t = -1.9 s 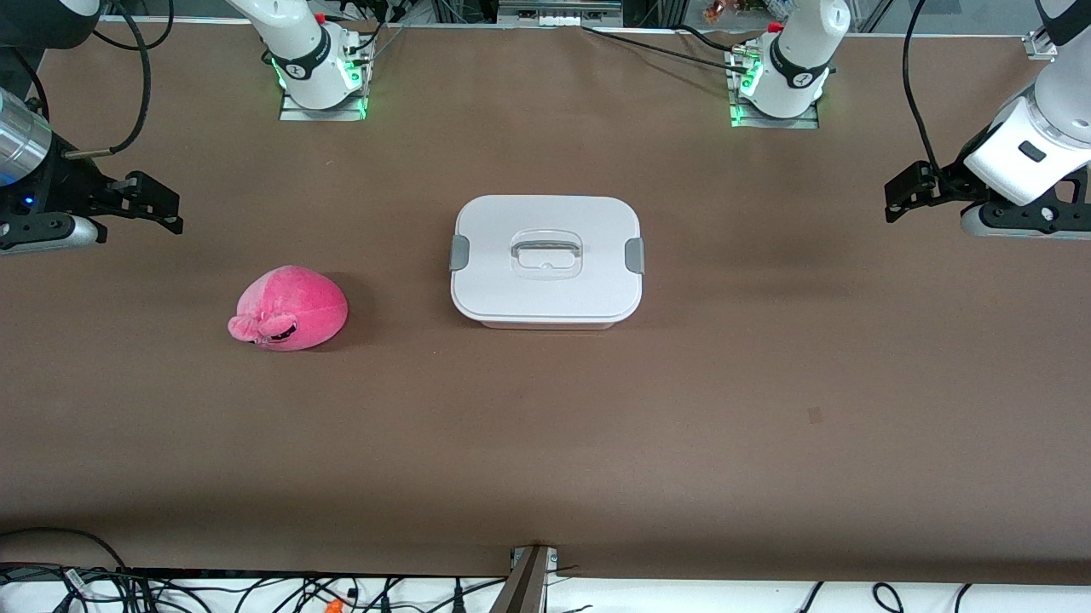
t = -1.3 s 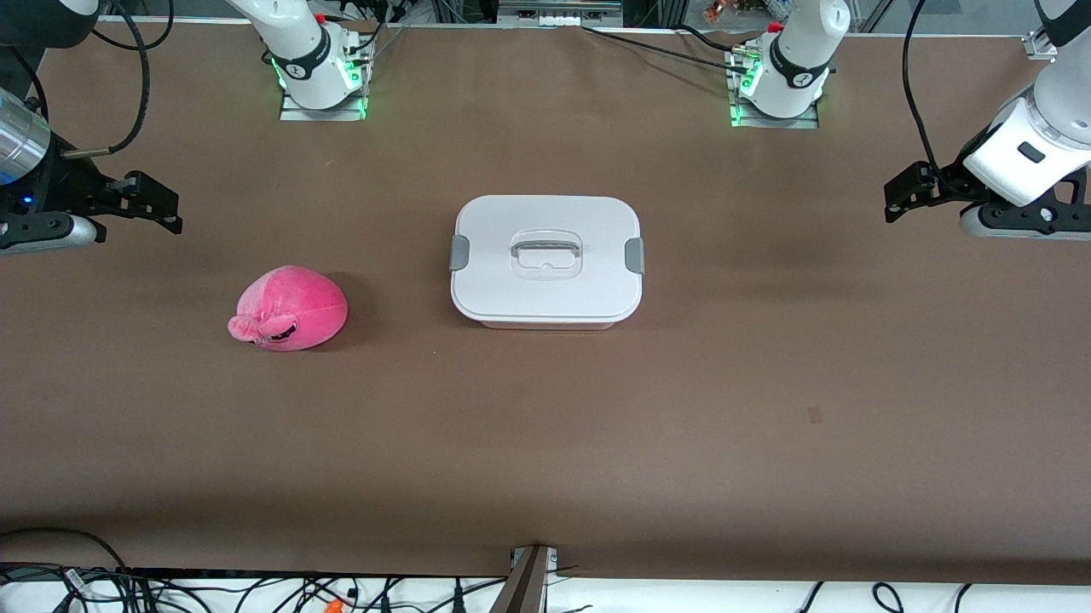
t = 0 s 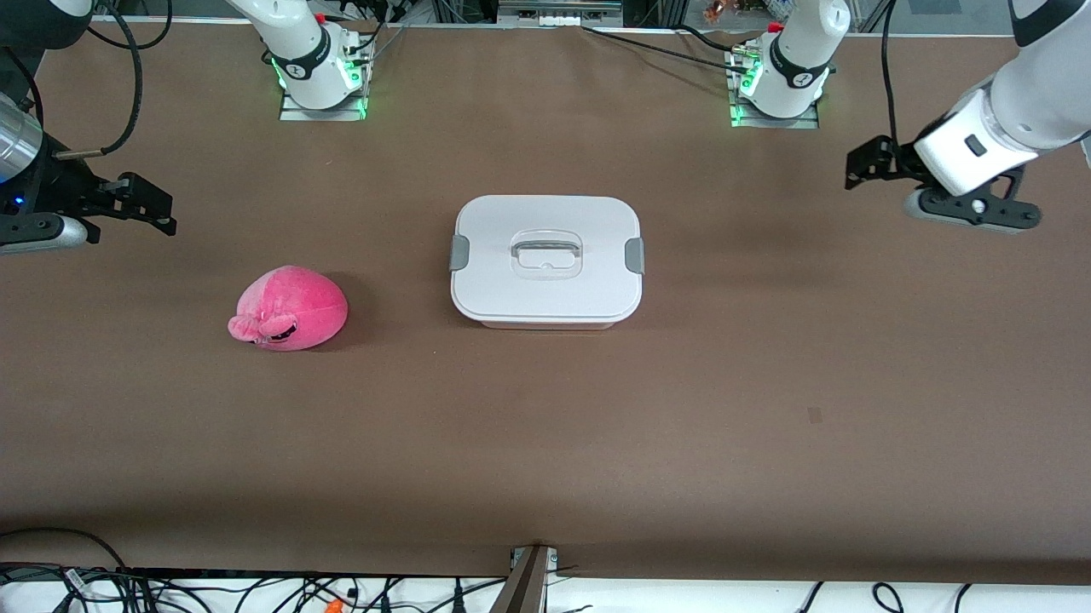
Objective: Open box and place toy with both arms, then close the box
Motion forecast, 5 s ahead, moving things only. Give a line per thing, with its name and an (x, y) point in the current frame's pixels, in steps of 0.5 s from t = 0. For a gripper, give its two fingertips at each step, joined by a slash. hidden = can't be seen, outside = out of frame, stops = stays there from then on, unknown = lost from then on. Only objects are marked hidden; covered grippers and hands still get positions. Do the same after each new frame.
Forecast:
white box lid with handle: (545, 257) (545, 257) (545, 257) (545, 257) (545, 257) (543, 257) (542, 257) (580, 238) (707, 227) (841, 236) (900, 248)
pink plush toy: (290, 308) (290, 308) (290, 308) (290, 308) (290, 308) (290, 308) (290, 308) (295, 306) (311, 288) (373, 261) (465, 240)
robot's left gripper: (849, 182)/(912, 194) (747, 147)/(796, 183) (626, 190)/(649, 240) (562, 210)/(579, 257) (551, 225)/(564, 264) (554, 246)/(556, 252) (549, 240)/(550, 244) (571, 215)/(572, 219) (693, 195)/(695, 199) (872, 230)/(874, 235) (914, 252)/(915, 257)
robot's right gripper: (101, 237)/(171, 230) (99, 240)/(169, 233) (105, 246)/(174, 239) (172, 291)/(230, 281) (216, 288)/(267, 283) (237, 301)/(285, 297) (257, 301)/(283, 299) (266, 304)/(270, 304) (272, 290)/(276, 288) (351, 247)/(355, 243) (464, 213)/(466, 209)

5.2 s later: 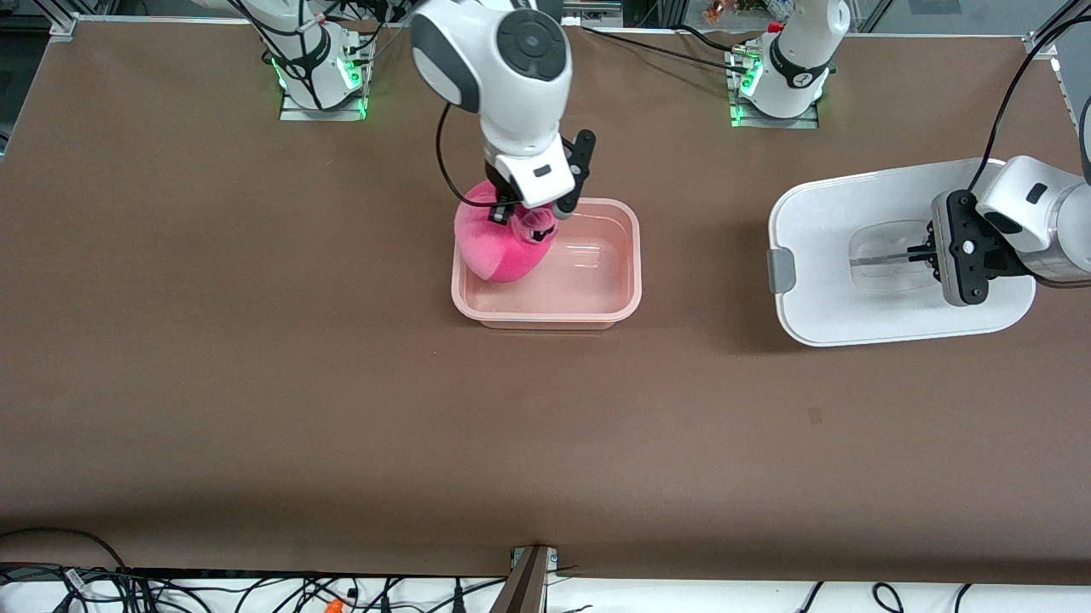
white box lid with handle: (902, 252) (900, 252) (897, 252) (840, 254) (779, 256) (708, 258) (582, 263) (551, 265) stops
pink plush toy: (505, 233) (506, 245) (524, 269) (535, 271) (545, 272) (554, 272) hidden hidden hidden hidden hidden
robot's left gripper: (916, 253)/(916, 258) (914, 253)/(915, 258) (910, 253)/(911, 258) (907, 254)/(908, 259) (874, 250)/(875, 255) (723, 254)/(723, 259) (584, 253)/(584, 257) (563, 257)/(563, 261) (556, 254)/(555, 257) stops
robot's right gripper: (503, 211)/(504, 207) (509, 226)/(511, 223) (526, 266)/(530, 253) (551, 284)/(573, 248) (464, 298)/(512, 261) (272, 234)/(342, 222) (157, 190)/(224, 193) (139, 194)/(205, 198) (127, 198)/(194, 203) (132, 200)/(200, 204) (139, 206)/(206, 210)

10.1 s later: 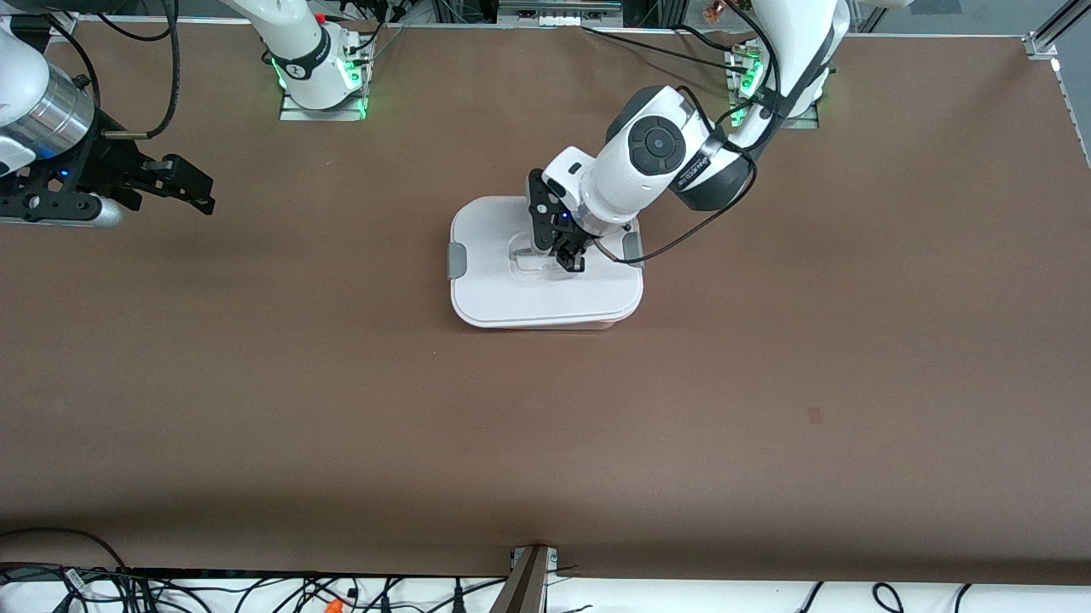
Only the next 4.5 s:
robot's left gripper: (553, 250)/(554, 253) (555, 248)/(555, 252) (557, 244)/(557, 248) (557, 246)/(557, 250) (557, 247)/(558, 251) (556, 251)/(556, 255) (559, 239)/(559, 271) (621, 218)/(639, 270) (757, 202)/(801, 250) (869, 219)/(936, 245)

